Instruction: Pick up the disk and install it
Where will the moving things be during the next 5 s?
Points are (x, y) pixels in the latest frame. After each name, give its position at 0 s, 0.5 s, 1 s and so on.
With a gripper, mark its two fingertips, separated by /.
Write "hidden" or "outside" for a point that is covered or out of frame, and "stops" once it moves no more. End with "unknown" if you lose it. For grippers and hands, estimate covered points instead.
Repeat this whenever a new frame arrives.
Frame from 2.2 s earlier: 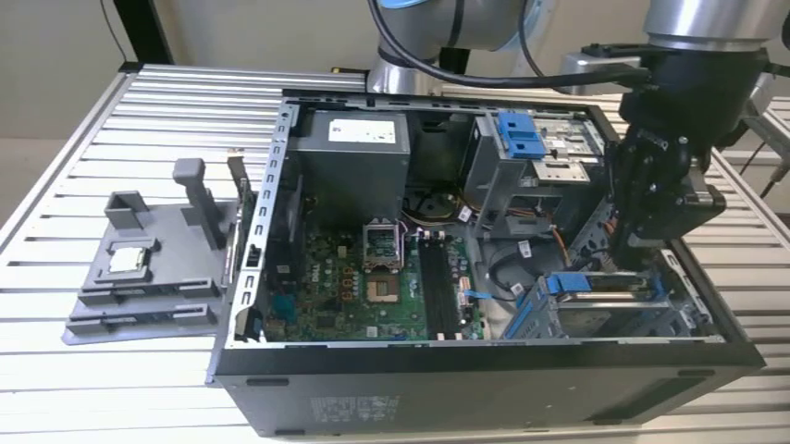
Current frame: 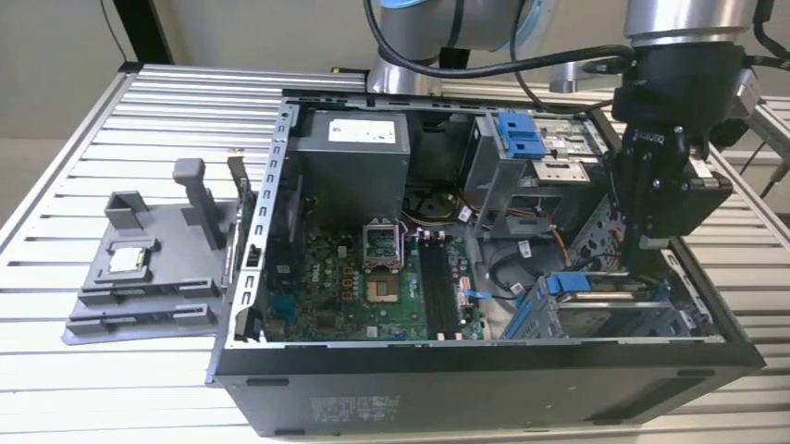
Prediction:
gripper: (623, 234)/(680, 272) (621, 232)/(675, 273) (616, 226)/(667, 272) (621, 226)/(672, 275) (637, 258)/(654, 274) (626, 245)/(662, 283) (620, 242)/(673, 300) (613, 236)/(660, 298) (609, 227)/(651, 291) (608, 223)/(648, 289) (613, 232)/(654, 303)

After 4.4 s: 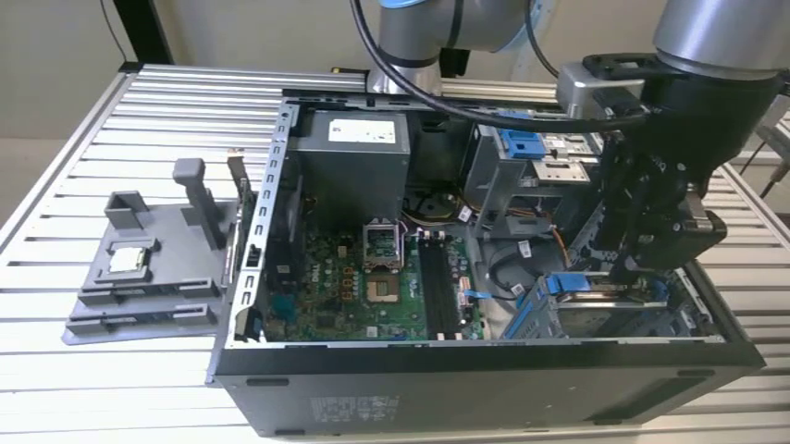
gripper: (608, 222)/(647, 288) (612, 230)/(653, 300) (615, 234)/(655, 307) (618, 240)/(659, 317) (617, 244)/(654, 322) (613, 235)/(643, 313) (613, 233)/(642, 313) (616, 237)/(644, 317) (620, 238)/(647, 318) (623, 239)/(651, 321) (629, 285)/(629, 285)

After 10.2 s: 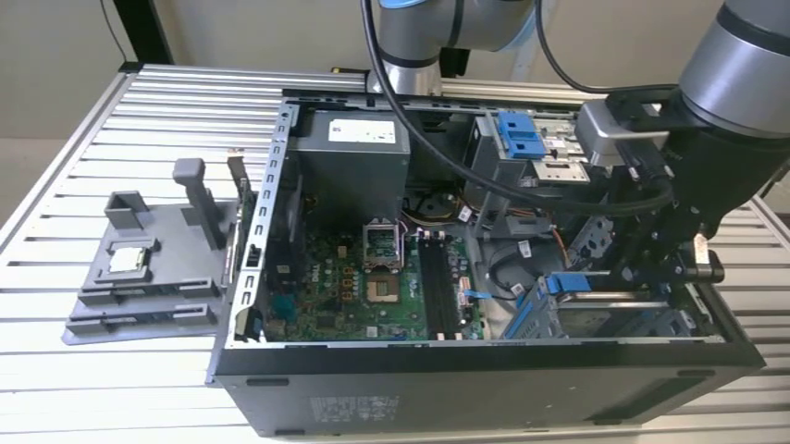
gripper: (622, 273)/(622, 273) (624, 271)/(624, 271) (625, 270)/(625, 270) (624, 267)/(624, 267) (623, 265)/(623, 265) (622, 264)/(622, 264) (622, 264)/(622, 264) (618, 221)/(640, 296) (618, 221)/(639, 295) (619, 221)/(639, 296) (622, 226)/(642, 303)

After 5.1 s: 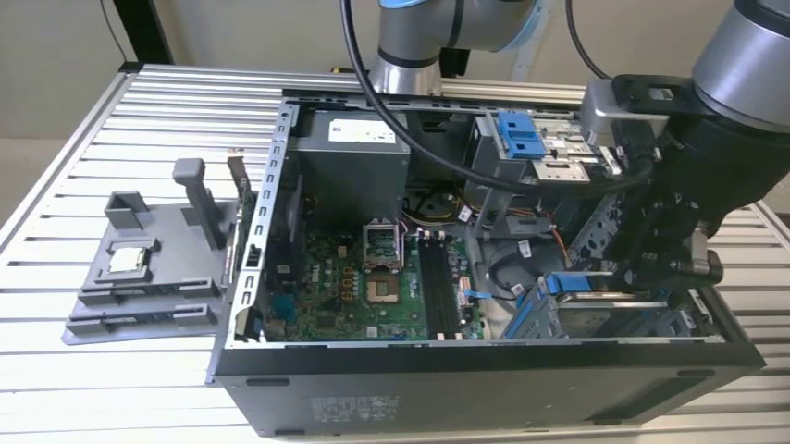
gripper: (623, 227)/(643, 304) (625, 229)/(645, 306) (624, 230)/(644, 307) (626, 274)/(626, 274) stops

